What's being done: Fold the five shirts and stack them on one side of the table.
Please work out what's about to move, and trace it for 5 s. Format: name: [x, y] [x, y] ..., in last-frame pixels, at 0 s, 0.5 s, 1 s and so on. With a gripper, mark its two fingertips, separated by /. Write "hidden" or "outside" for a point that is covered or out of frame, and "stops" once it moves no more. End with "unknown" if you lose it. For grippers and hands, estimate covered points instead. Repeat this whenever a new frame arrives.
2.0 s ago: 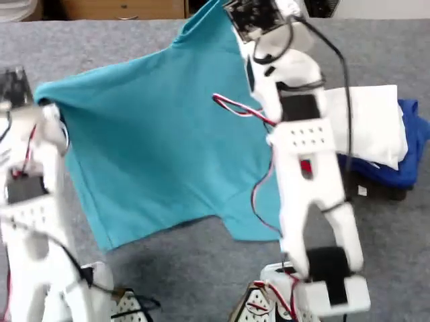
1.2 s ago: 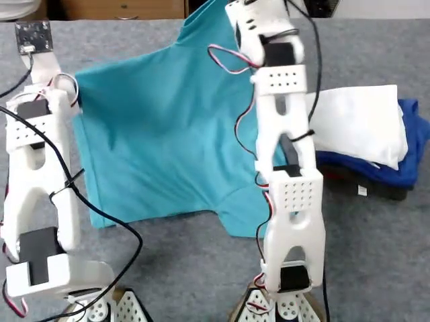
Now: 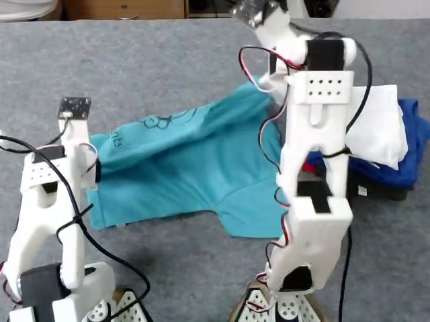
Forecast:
teal T-shirt: [200, 166] [202, 170] [202, 174] [202, 176] [201, 177] [198, 178] stops
left gripper: [95, 180]/[99, 178] [100, 199]/[104, 196] [100, 206]/[105, 203] [101, 213]/[105, 210] [101, 219]/[105, 217] [106, 233]/[110, 230] [101, 233]/[105, 230] [97, 227]/[105, 224] [90, 225]/[103, 225] [86, 219]/[101, 217] [85, 204]/[100, 198]
right gripper: [265, 88]/[269, 85] [274, 138]/[279, 135] [280, 177]/[284, 175] [284, 209]/[289, 207] [286, 211]/[290, 208] [292, 216]/[296, 213] [292, 217]/[296, 214] [292, 219]/[299, 214] [284, 212]/[296, 202] [272, 190]/[288, 179] [262, 162]/[279, 152]

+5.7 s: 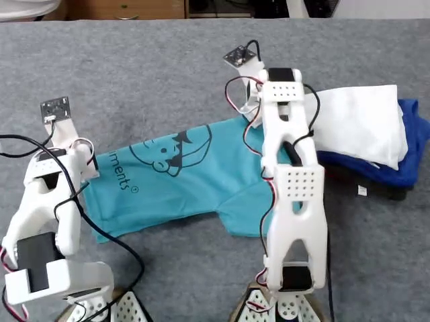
teal T-shirt: [195, 178] [195, 178] [195, 178] [195, 178] [195, 178] [195, 178] [195, 178] [194, 178] [191, 174] [184, 172] [182, 170]
left gripper: [83, 184]/[98, 171] [75, 170]/[91, 158] [106, 221]/[112, 219] [107, 229]/[112, 226] [107, 236]/[112, 234] [107, 241]/[112, 238] stops
right gripper: [248, 123]/[267, 115] [257, 102]/[275, 95] [259, 117]/[278, 117] [257, 159]/[271, 152] [255, 201]/[265, 187] [252, 227]/[260, 209] [247, 230]/[255, 210] [247, 224]/[251, 216] [243, 184]/[246, 179] [234, 150]/[236, 145] [228, 143]/[230, 137]

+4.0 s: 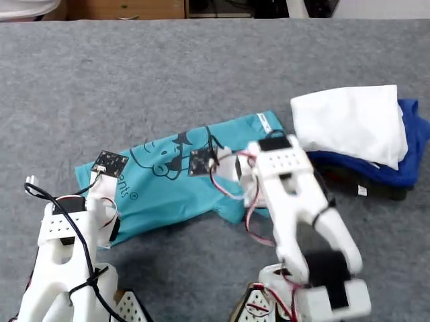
teal T-shirt: [191, 174] [184, 172] stops
left gripper: [109, 241]/[114, 238] [109, 241]/[114, 238] [109, 241]/[114, 238] [109, 241]/[114, 238] [94, 223]/[99, 220] [81, 213]/[94, 207] [76, 217]/[97, 207] [78, 225]/[102, 212] [81, 222]/[104, 210] [86, 216]/[106, 208] [93, 212]/[106, 209]
right gripper: [243, 184]/[246, 179] [234, 150]/[236, 145] [228, 143]/[230, 137] [234, 140]/[234, 120] [245, 158]/[250, 135] [254, 166]/[269, 149] [254, 169]/[274, 156] stops

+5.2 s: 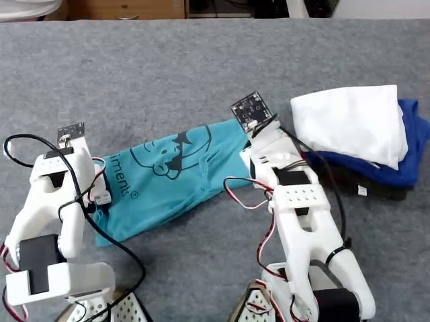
teal T-shirt: [183, 170] [163, 172] [144, 174] [155, 170] [177, 167] [186, 168] stops
left gripper: [96, 211]/[105, 209] [74, 198]/[82, 196] [51, 186]/[58, 183] [102, 163]/[108, 161] [175, 152]/[181, 151] [216, 156]/[221, 156] [225, 143]/[238, 143] [164, 127]/[179, 123] [121, 140]/[135, 131] [121, 152]/[135, 143] [126, 155]/[136, 148]
right gripper: [253, 171]/[273, 158] [253, 171]/[273, 158] [253, 171]/[273, 158] [272, 134]/[286, 127] [347, 91]/[355, 89] [393, 79]/[400, 79] [385, 76]/[394, 77] [295, 102]/[308, 98] [211, 143]/[224, 134] [205, 143]/[215, 136] [228, 119]/[234, 117]

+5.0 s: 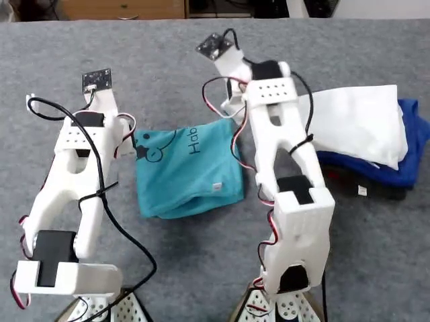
left gripper: [126, 155]/[136, 148] [136, 149]/[145, 143] [140, 152]/[147, 147] [141, 154]/[149, 148] [141, 154]/[153, 145] [142, 154]/[156, 141] [142, 154]/[161, 142] [143, 158]/[165, 149] [144, 159]/[166, 152] [145, 157]/[164, 151] [146, 154]/[159, 150]
right gripper: [228, 119]/[234, 117] [230, 145]/[238, 142] [232, 185]/[240, 182] [235, 195]/[245, 192] [237, 200]/[252, 196] [239, 204]/[259, 200] [226, 198]/[250, 194] [211, 187]/[236, 184] [212, 186]/[231, 184] [213, 182]/[226, 180] [212, 176]/[223, 175]

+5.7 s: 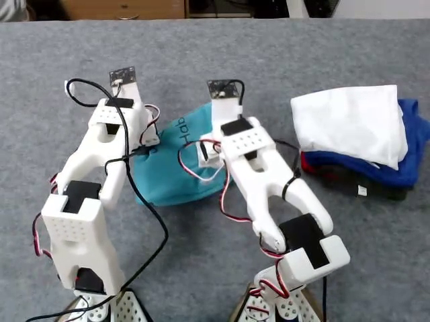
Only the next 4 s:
teal T-shirt: [186, 156] [254, 138] [322, 120] [365, 127] [368, 146] stops
left gripper: [147, 151]/[154, 149] [209, 134]/[216, 132] [271, 117]/[278, 114] [290, 116]/[306, 108] [261, 105]/[276, 98] [180, 88]/[195, 83] [100, 113]/[117, 107] [81, 165]/[96, 159] [100, 210]/[109, 205]
right gripper: [211, 168]/[218, 166] [283, 148]/[289, 149] [355, 129]/[361, 131] [396, 135]/[403, 138] [395, 137]/[408, 142] [384, 139]/[397, 144] [331, 161]/[345, 161] [302, 165]/[312, 163] [287, 190]/[295, 188]

